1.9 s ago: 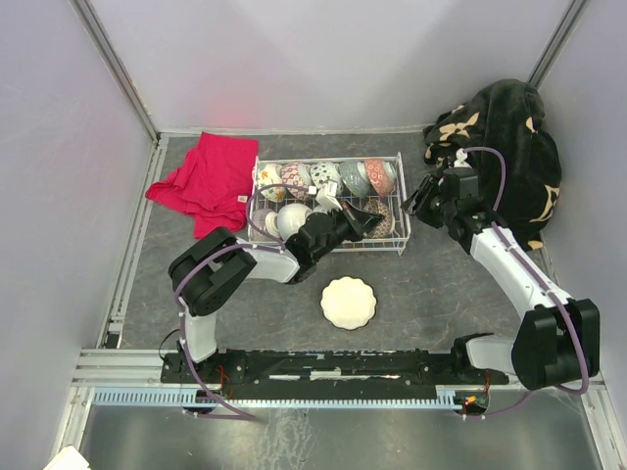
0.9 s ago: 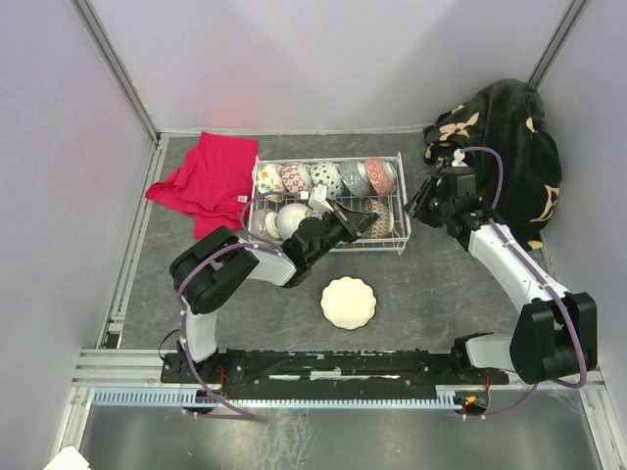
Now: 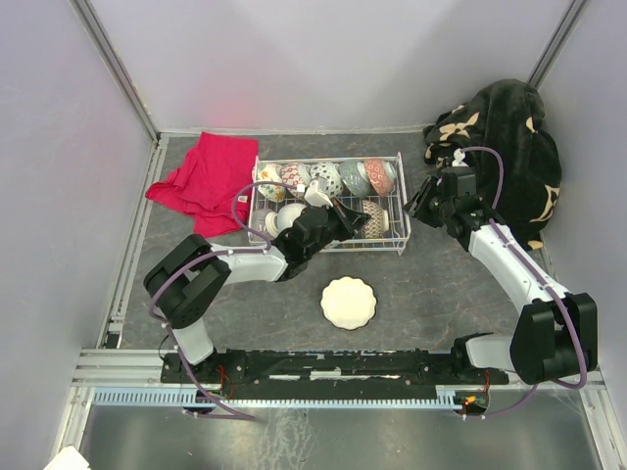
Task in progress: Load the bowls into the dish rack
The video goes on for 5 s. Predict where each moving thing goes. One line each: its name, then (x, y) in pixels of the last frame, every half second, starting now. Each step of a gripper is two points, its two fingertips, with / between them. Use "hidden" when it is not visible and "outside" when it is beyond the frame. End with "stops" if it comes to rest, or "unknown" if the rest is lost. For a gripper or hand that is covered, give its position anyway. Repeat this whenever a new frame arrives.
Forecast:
cream scalloped bowl: (349, 303) (349, 303) (349, 303) (349, 303) (349, 303) (349, 303) (348, 302) (353, 289) (362, 269) (370, 250) (379, 234)
robot's left gripper: (367, 218)/(367, 218) (359, 221)/(359, 221) (344, 227)/(344, 227) (334, 235)/(336, 235) (331, 258)/(347, 260) (341, 310)/(364, 322) (354, 316)/(374, 329) (362, 322)/(363, 322) (365, 311)/(365, 311) (380, 253)/(380, 253) (390, 214)/(390, 214)
robot's right gripper: (405, 207)/(414, 212) (405, 207)/(414, 212) (405, 207)/(414, 212) (404, 207)/(414, 212) (400, 204)/(418, 213) (401, 201)/(420, 210) (402, 199)/(421, 208) (403, 199)/(421, 208) (403, 199)/(422, 208) (409, 196)/(430, 207) (416, 195)/(438, 206)

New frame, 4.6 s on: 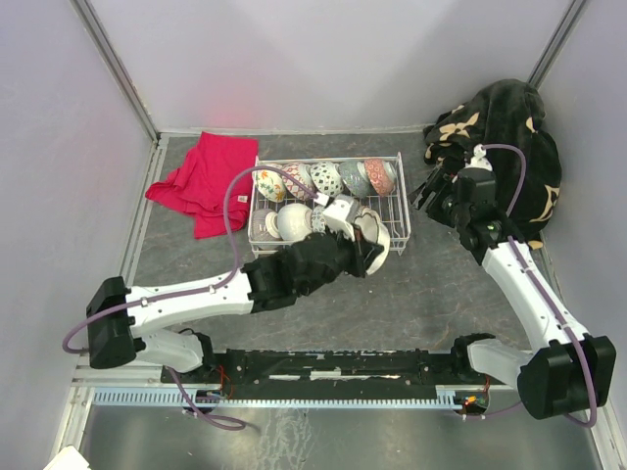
cream scalloped bowl: (371, 247) (380, 232) (389, 217) (393, 208) (382, 207) (384, 206) (387, 209) (388, 210) stops
robot's left gripper: (381, 245)/(381, 245) (392, 211)/(392, 211) (392, 200)/(392, 200) (391, 202)/(391, 202) (377, 202)/(377, 202) (389, 198)/(389, 198) (393, 203)/(393, 203) (384, 208)/(384, 208) (384, 208)/(384, 208) (389, 207)/(389, 207) (391, 208)/(391, 208)

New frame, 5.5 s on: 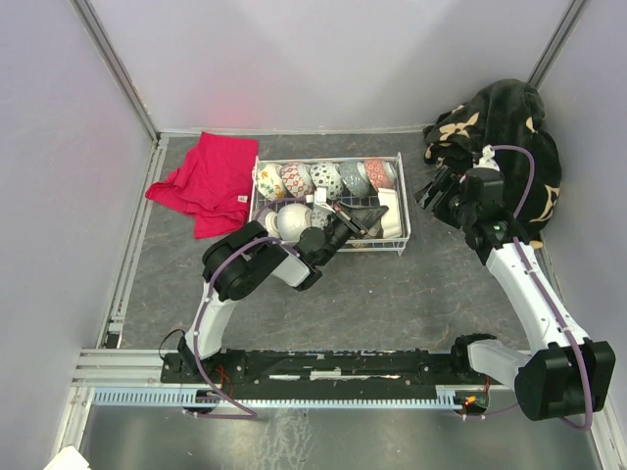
cream scalloped bowl: (389, 212) (387, 214) (386, 215) (384, 216) (380, 217) (371, 220) stops
robot's left gripper: (388, 209)/(388, 209) (385, 210)/(385, 210) (385, 211)/(385, 211) (381, 212)/(381, 212) (377, 218)/(378, 217) (372, 228)/(374, 227) (366, 233)/(369, 232) (354, 240)/(360, 238) (343, 230)/(349, 229) (343, 208)/(347, 208) (342, 194)/(345, 194)
robot's right gripper: (415, 195)/(437, 207) (415, 195)/(436, 207) (415, 195)/(436, 207) (415, 195)/(436, 207) (415, 194)/(435, 206) (415, 194)/(435, 206) (413, 193)/(433, 205) (401, 195)/(419, 204) (374, 200)/(391, 203) (371, 208)/(385, 210) (380, 209)/(392, 211)

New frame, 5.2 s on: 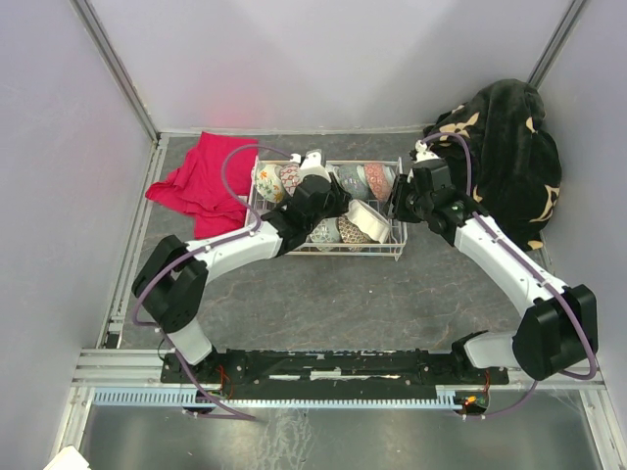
robot's left gripper: (347, 195)/(349, 195) (353, 197)/(355, 197) (360, 196)/(361, 196) (364, 194)/(365, 193) (379, 195)/(380, 195) (383, 203)/(384, 203) (354, 194)/(360, 195) (272, 223)/(299, 224) (226, 247)/(257, 239) (211, 249)/(243, 241) (210, 248)/(242, 239)
robot's right gripper: (384, 209)/(394, 210) (386, 213)/(395, 214) (388, 220)/(395, 221) (386, 220)/(393, 221) (377, 226)/(383, 226) (374, 229)/(381, 229) (370, 225)/(392, 224) (380, 220)/(412, 220) (427, 225)/(463, 231) (451, 235)/(484, 246) (450, 223)/(481, 232)

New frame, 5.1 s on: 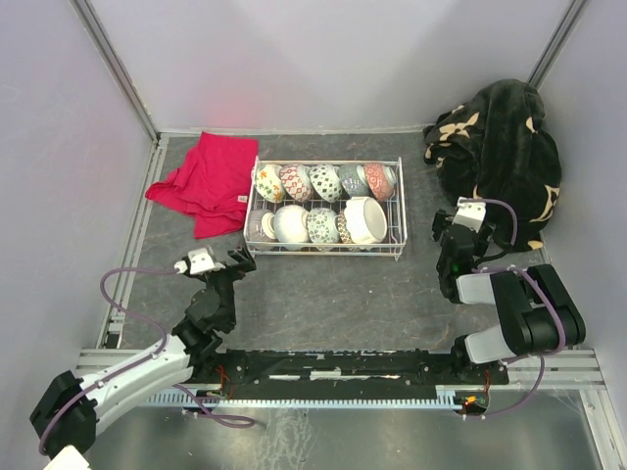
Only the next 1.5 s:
robot's left gripper: (209, 247)/(241, 238) (196, 235)/(227, 224) (192, 219)/(223, 209) (195, 230)/(226, 223)

